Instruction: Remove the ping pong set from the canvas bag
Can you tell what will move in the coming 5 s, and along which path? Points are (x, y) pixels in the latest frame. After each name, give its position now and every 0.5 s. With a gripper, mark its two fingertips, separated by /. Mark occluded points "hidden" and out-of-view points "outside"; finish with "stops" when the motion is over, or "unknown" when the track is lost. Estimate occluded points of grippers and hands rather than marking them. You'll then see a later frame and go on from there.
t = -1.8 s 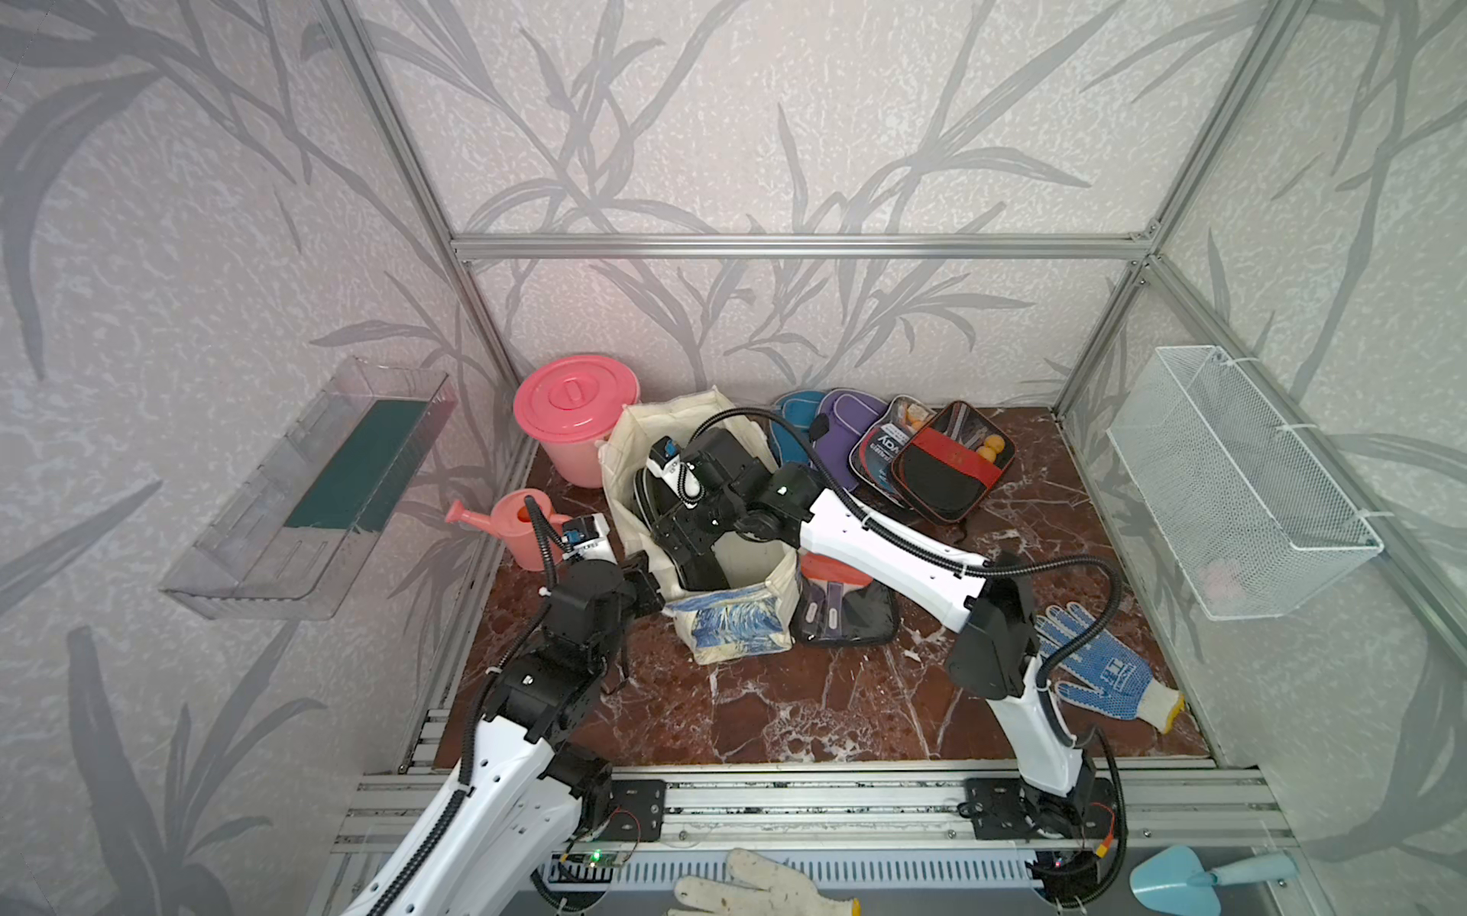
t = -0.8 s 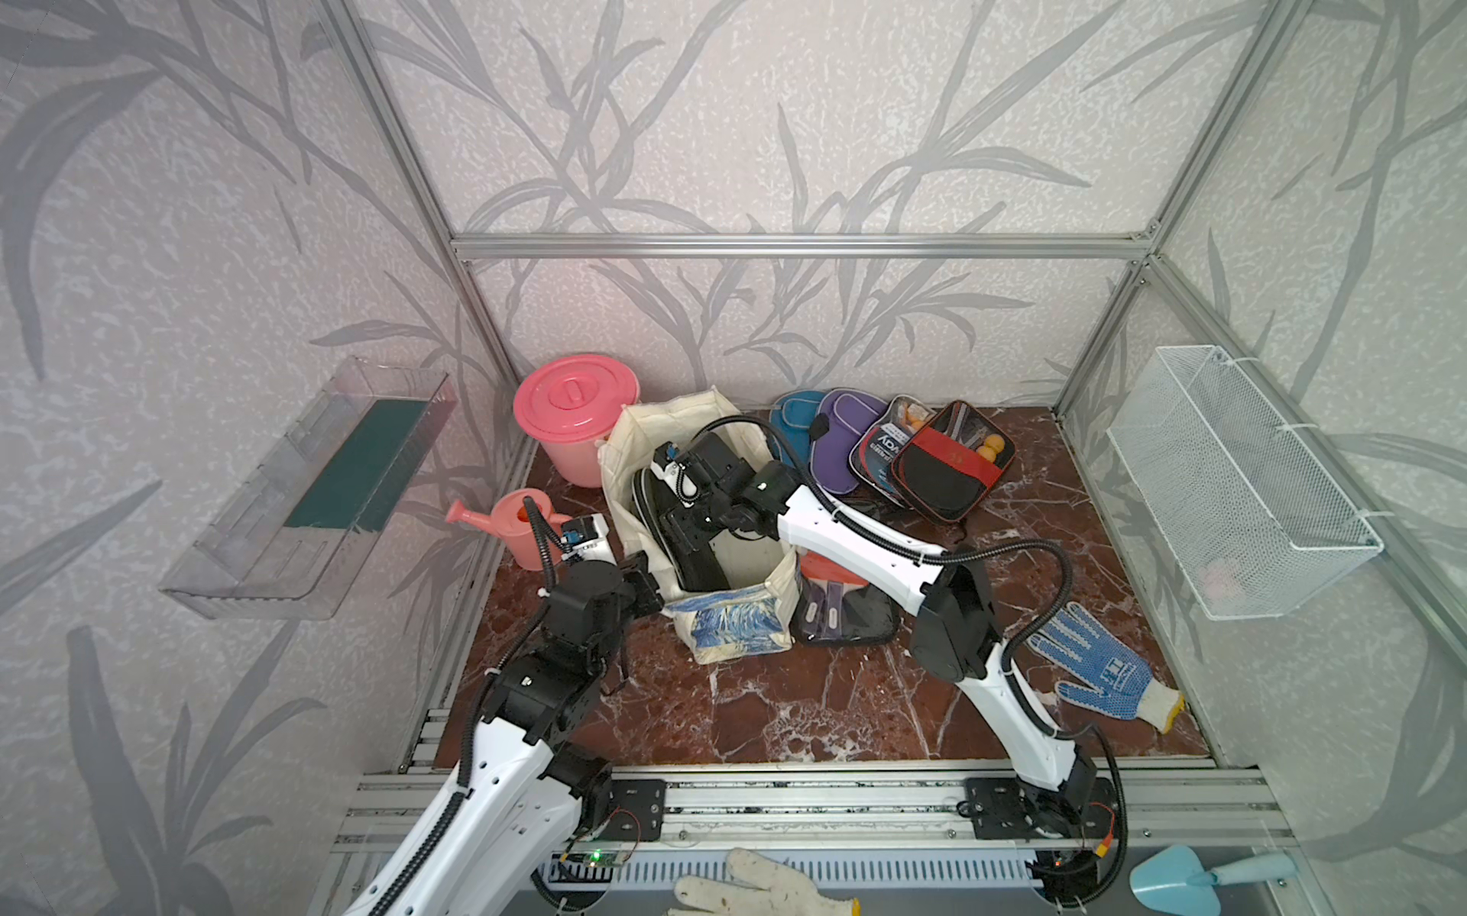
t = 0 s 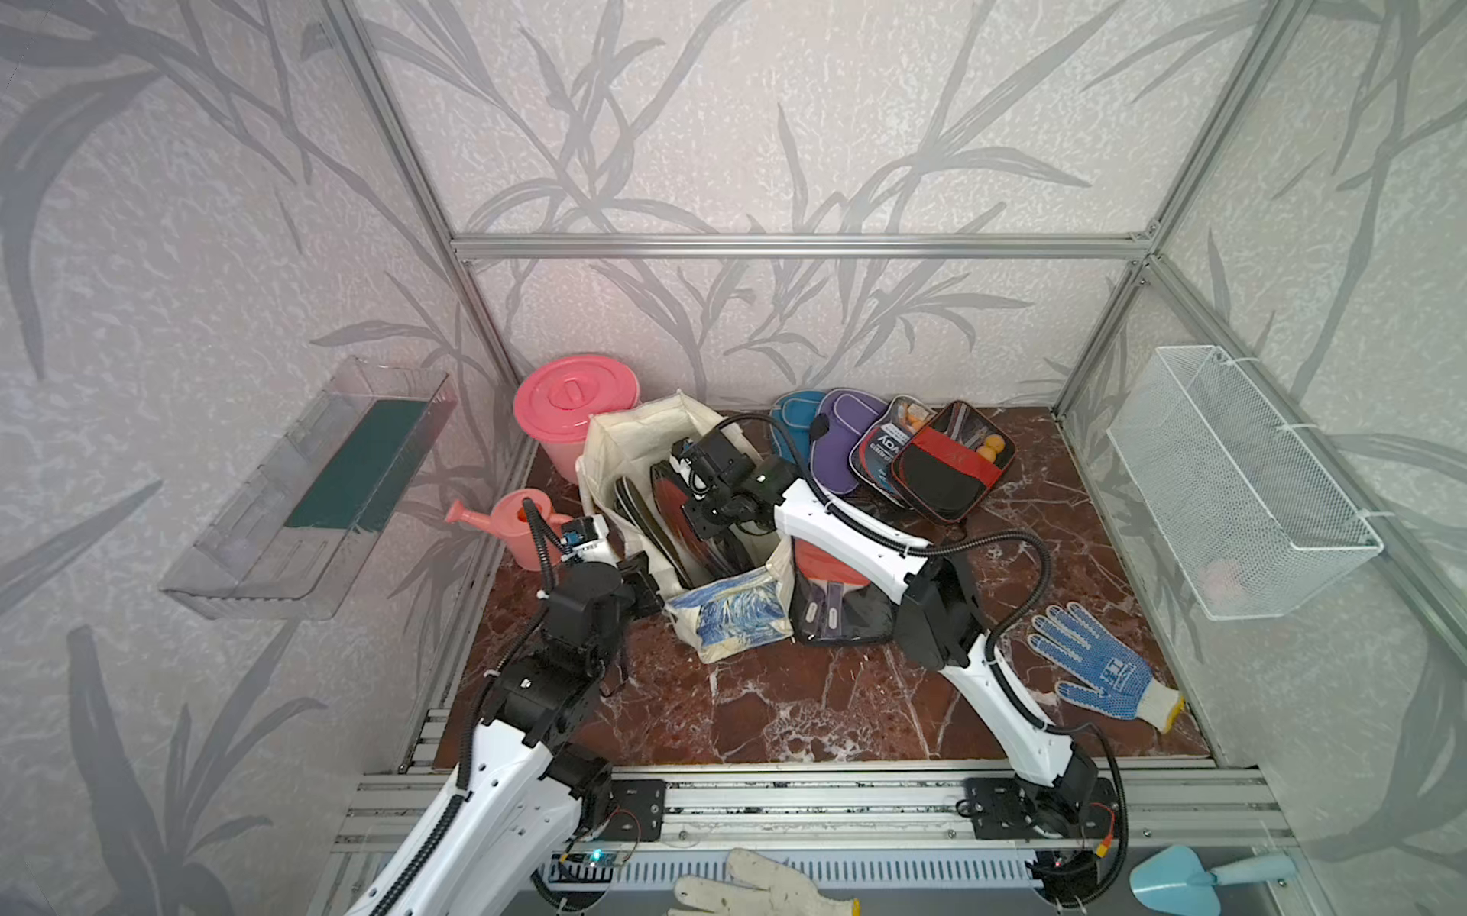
clear case with red paddles: (699, 524) (705, 523) (706, 513) (711, 491) (756, 453) (848, 442) (889, 483) (907, 527) (899, 554) (896, 564) (900, 573)
robot's right gripper: (690, 520)/(699, 514) (693, 522)/(703, 517) (694, 511)/(704, 506) (696, 476)/(706, 471) (748, 431)/(759, 427) (853, 414)/(861, 417) (914, 443)/(921, 448) (920, 502)/(926, 508) (907, 530)/(912, 535) (909, 539)/(914, 545) (913, 544)/(930, 561)

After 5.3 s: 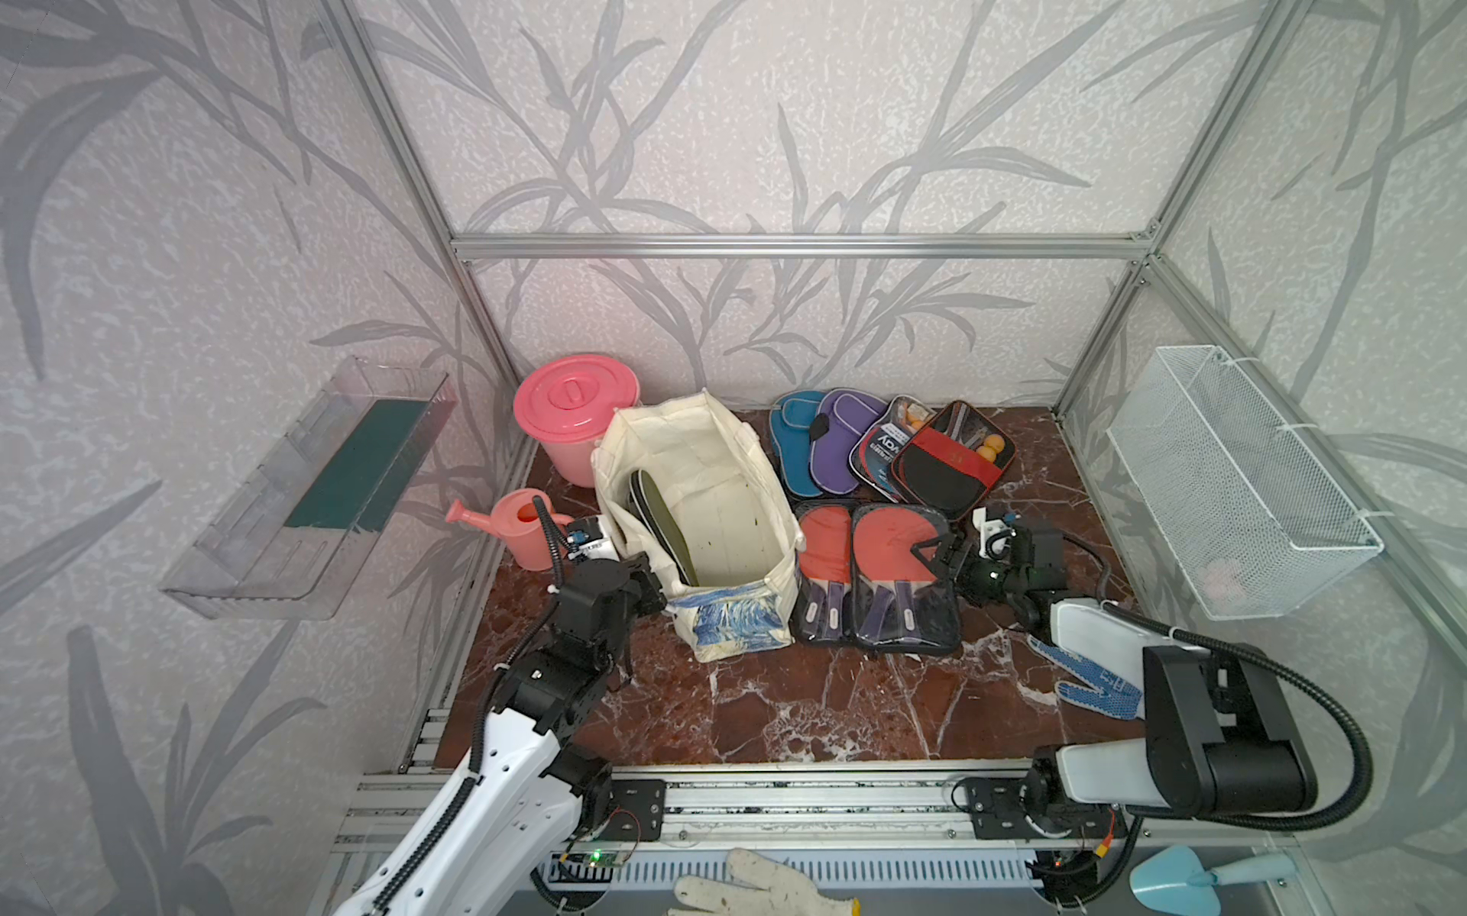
olive green paddle case: (660, 529) (660, 529) (662, 529) (662, 529) (662, 529) (662, 529) (662, 529) (671, 527) (686, 525) (700, 520) (716, 492)
robot's right gripper: (914, 548)/(942, 572) (924, 563)/(962, 586) (890, 511)/(937, 514) (764, 480)/(810, 449) (691, 506)/(734, 470) (652, 525)/(693, 494) (638, 536)/(678, 507) (642, 536)/(683, 508) (662, 535)/(677, 525) (685, 520)/(689, 517) (699, 468)/(704, 466)

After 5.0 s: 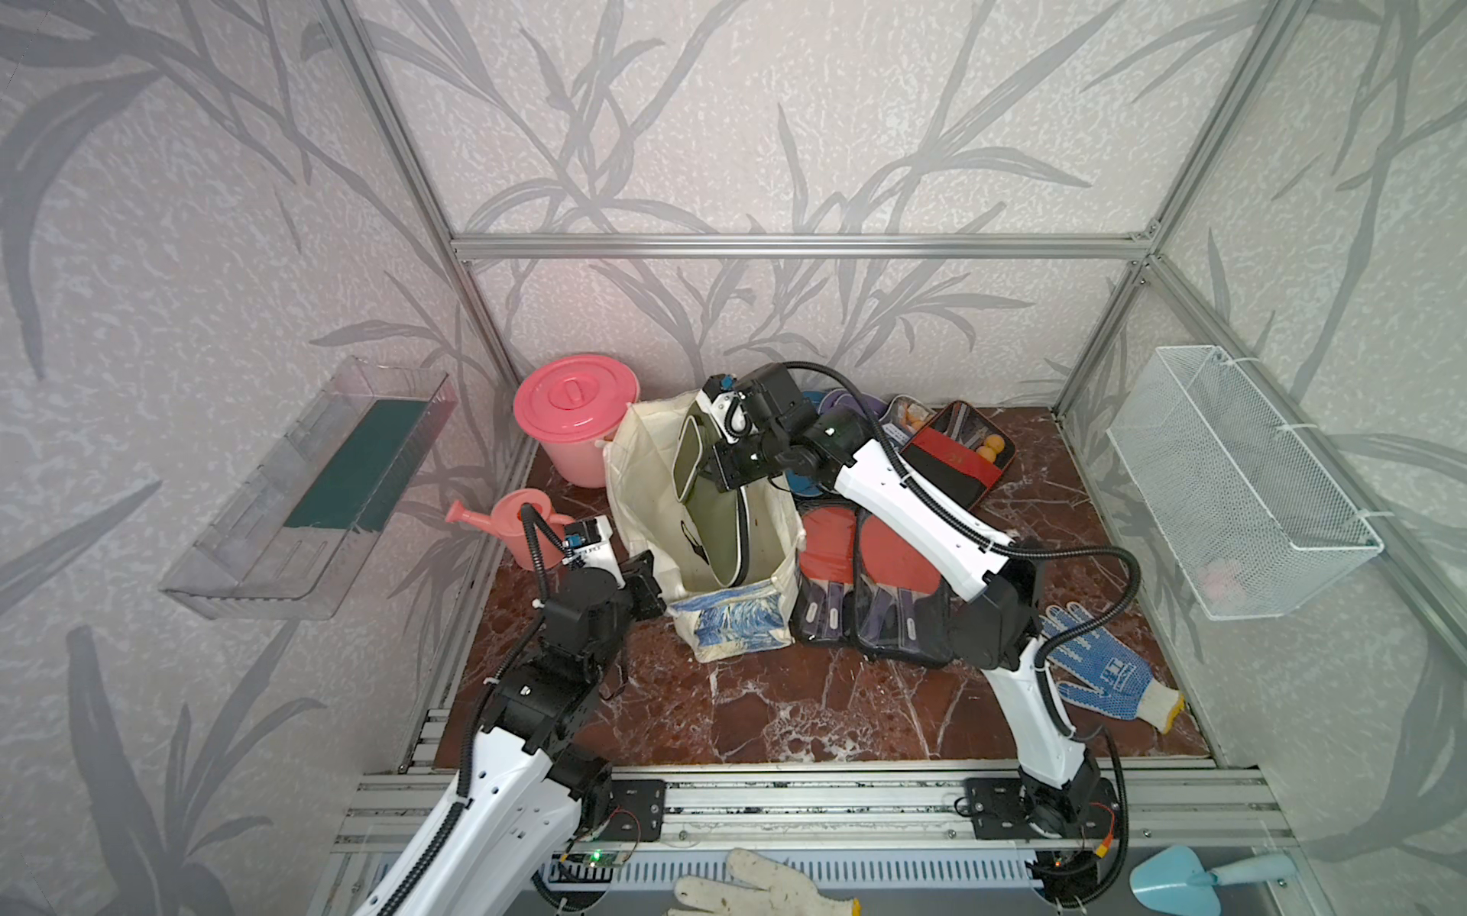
olive green paddle case: (713, 495) (763, 456) (900, 444) (942, 479) (947, 516) (947, 561) (946, 567) (945, 570) (949, 576) (954, 584) (961, 588)
robot's left gripper: (646, 556)/(650, 555) (643, 555)/(647, 554) (642, 552)/(646, 551) (643, 549)/(647, 548) (644, 549)/(648, 547) (647, 547)/(651, 546) (650, 548)/(654, 547) (648, 545)/(652, 544) (638, 546)/(642, 545) (621, 547)/(625, 546) (615, 540)/(619, 538)
robot's right gripper: (698, 471)/(703, 469) (759, 429)/(763, 429) (905, 415)/(908, 417) (955, 468)/(958, 470) (960, 528)/(962, 530) (952, 539)/(955, 542) (957, 546)/(959, 549) (952, 565)/(965, 578) (958, 578)/(984, 603) (959, 593)/(992, 622) (964, 592)/(1003, 626)

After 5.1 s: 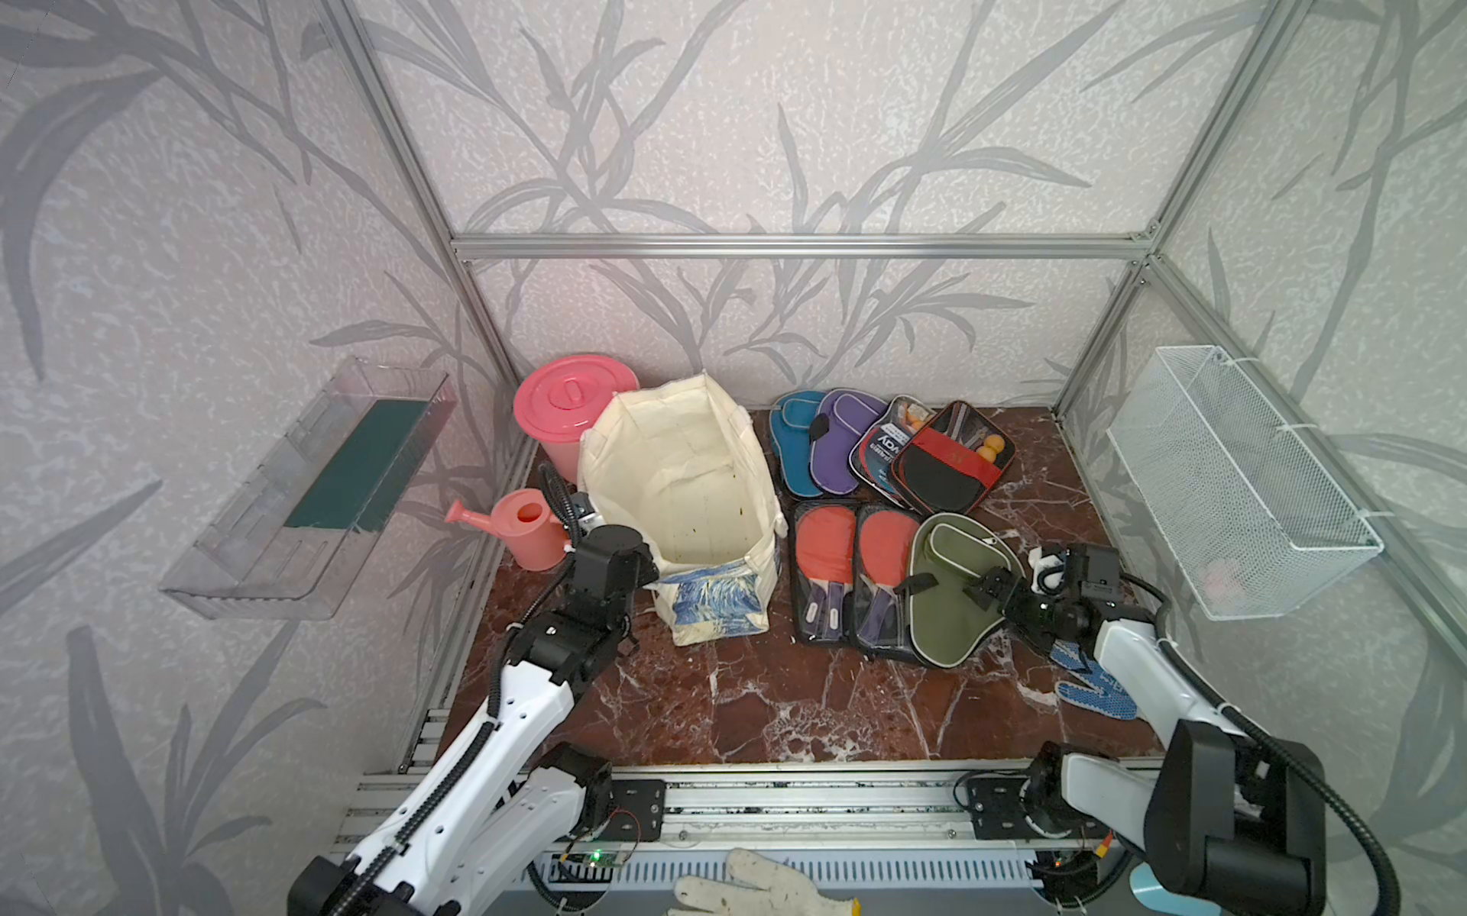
olive green paddle case: (963, 589) (965, 591) (976, 601) stops
robot's left gripper: (614, 539)/(620, 536) (582, 547)/(642, 520) (543, 548)/(605, 511) (497, 600)/(556, 551) (497, 611)/(548, 563) (492, 610)/(540, 567) (488, 600)/(535, 559) (487, 586)/(534, 546) (502, 571)/(552, 534) (534, 548)/(588, 523) (575, 545)/(632, 537)
robot's right gripper: (966, 589)/(1005, 623) (969, 588)/(1008, 622) (979, 588)/(1022, 623) (988, 558)/(1033, 587) (979, 522)/(1030, 538) (967, 531)/(1023, 543) (962, 533)/(1019, 544) (945, 532)/(1001, 536) (945, 516)/(1003, 516) (956, 517)/(1015, 518) (937, 541)/(992, 534)

